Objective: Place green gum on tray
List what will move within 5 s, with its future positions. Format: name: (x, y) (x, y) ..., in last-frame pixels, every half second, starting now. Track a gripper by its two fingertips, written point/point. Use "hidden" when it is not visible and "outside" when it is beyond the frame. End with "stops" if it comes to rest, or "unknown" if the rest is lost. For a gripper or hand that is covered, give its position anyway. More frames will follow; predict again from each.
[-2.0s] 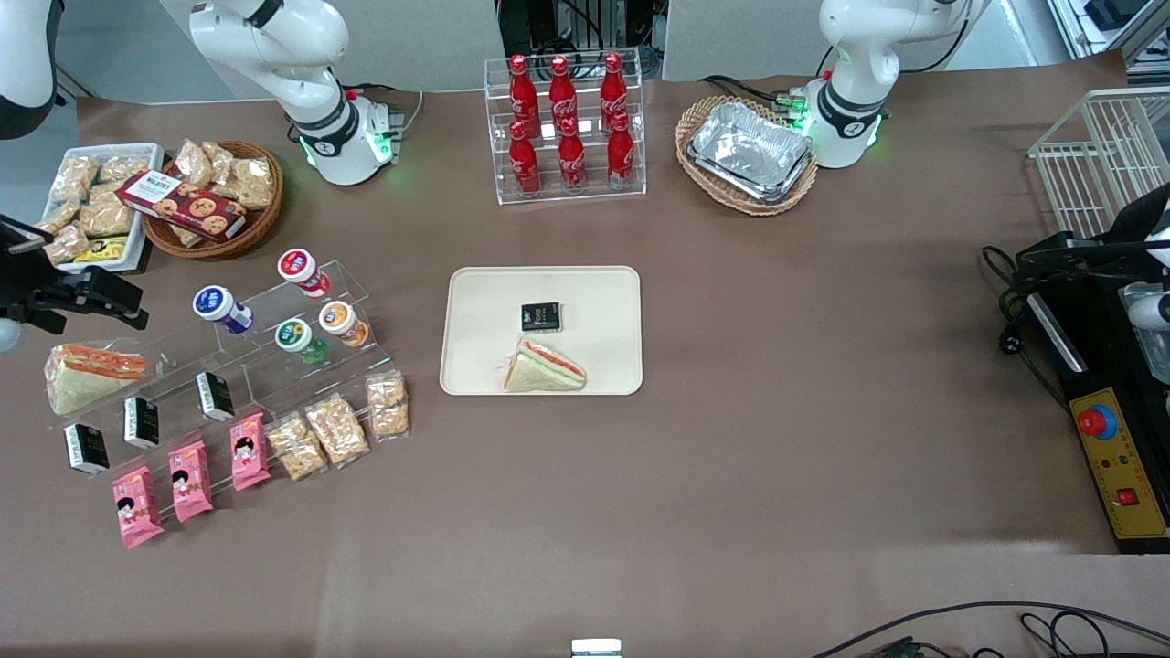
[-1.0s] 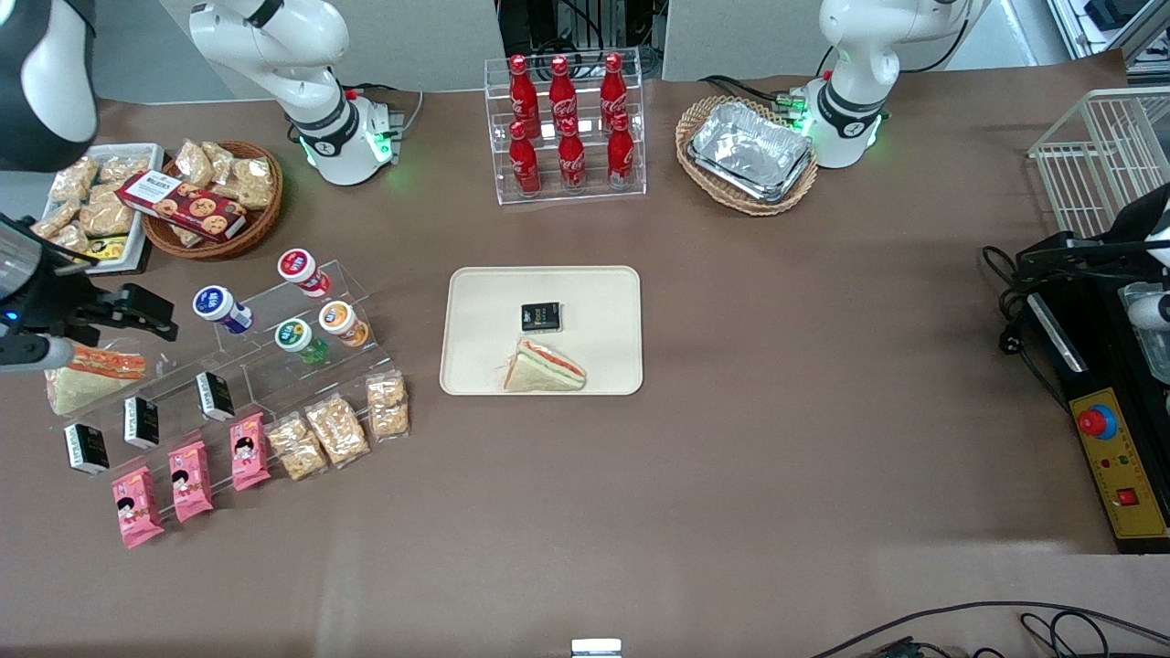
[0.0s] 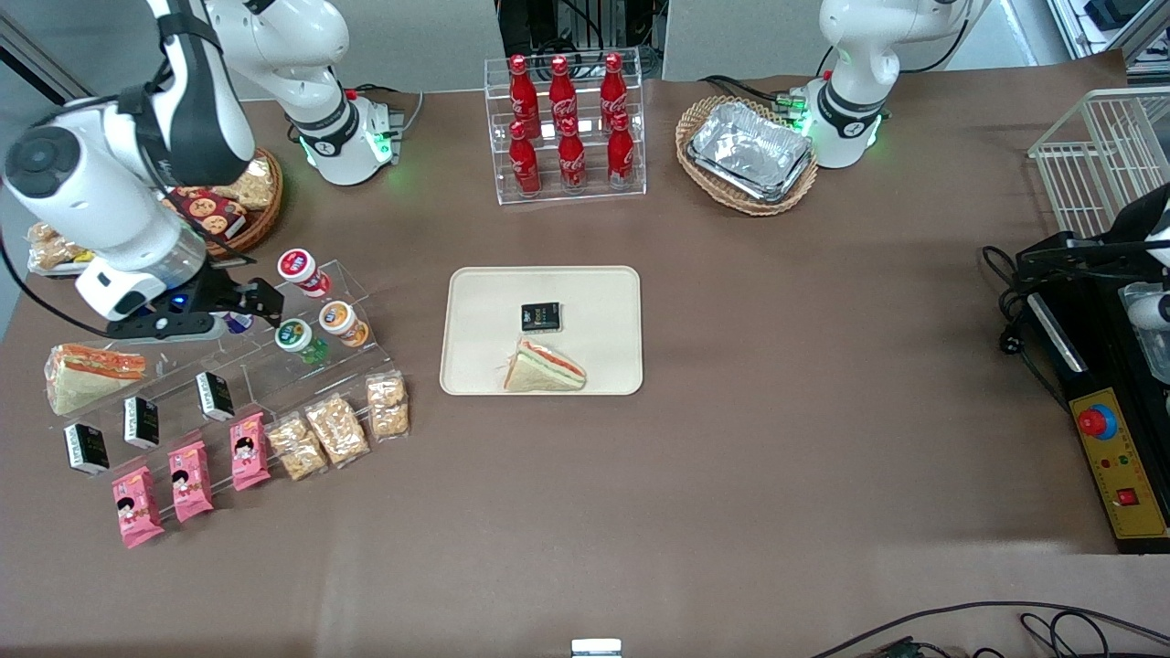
green gum bottle: (302, 340) (302, 340) (302, 340) (302, 340) (302, 340) (302, 340) (302, 340) (302, 340) (302, 340) (293, 341) (278, 342)
gripper: (217, 329)/(276, 324) (242, 332)/(297, 329) (254, 337)/(307, 334) (265, 349)/(316, 346) (268, 351)/(319, 348) (270, 343)/(320, 340) (269, 332)/(319, 330) (270, 330)/(319, 327) (266, 337)/(315, 334) (271, 340)/(315, 338) (279, 342)/(310, 341)

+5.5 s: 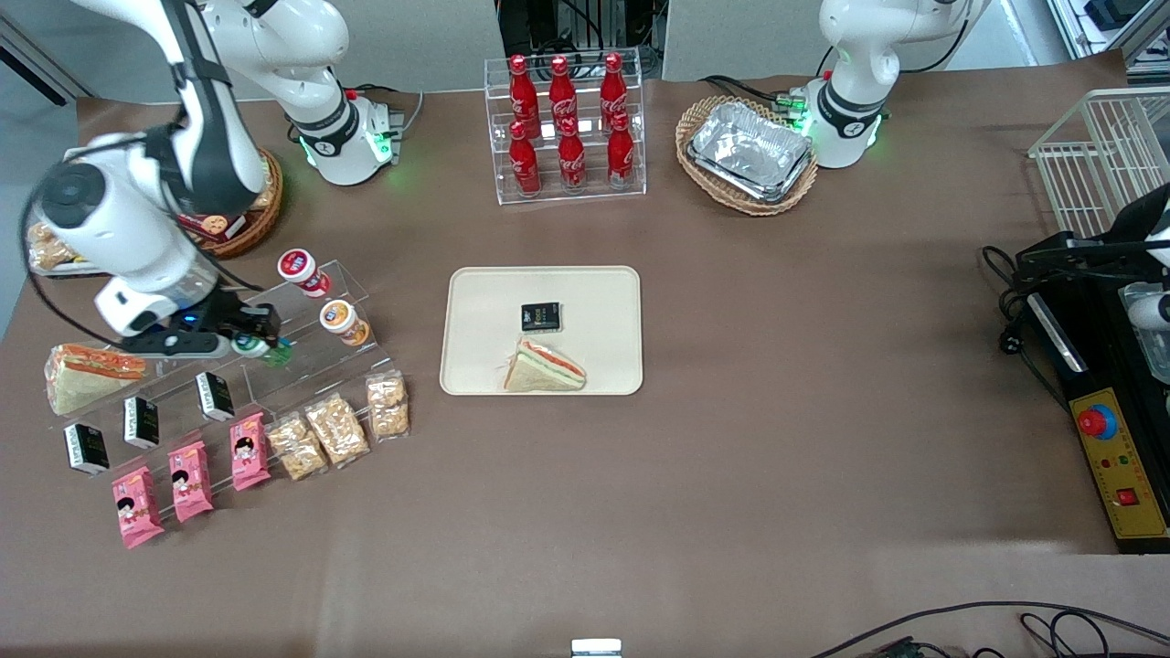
green gum bottle: (261, 344) (220, 313) (292, 288) (418, 278) (438, 280) (458, 282) (475, 284) stops
gripper: (240, 345)/(274, 344) (180, 309)/(221, 308) (266, 281)/(305, 283) (407, 271)/(442, 279) (453, 296)/(483, 303) (454, 288)/(482, 294) (462, 276)/(489, 282) (462, 277)/(488, 283) (463, 281)/(489, 287) (459, 288)/(487, 294) (451, 285)/(492, 296)

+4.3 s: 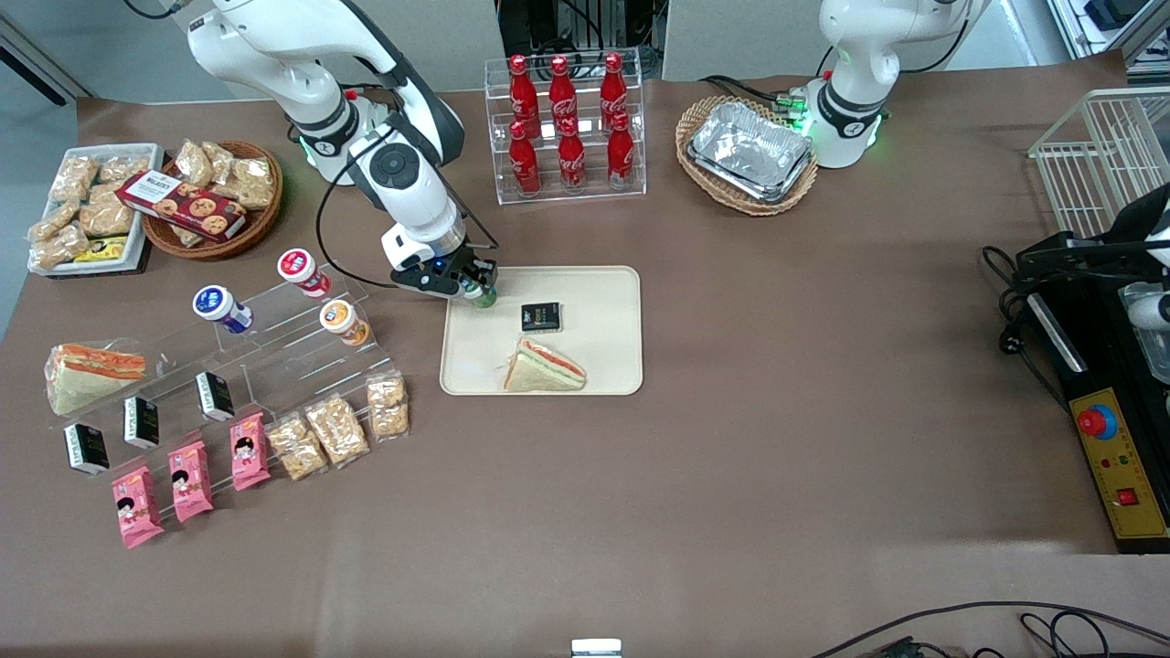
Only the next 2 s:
gripper: (463, 285)/(489, 291) (451, 285)/(491, 295) (454, 289)/(495, 299) (440, 270)/(488, 283) (394, 253)/(454, 258)

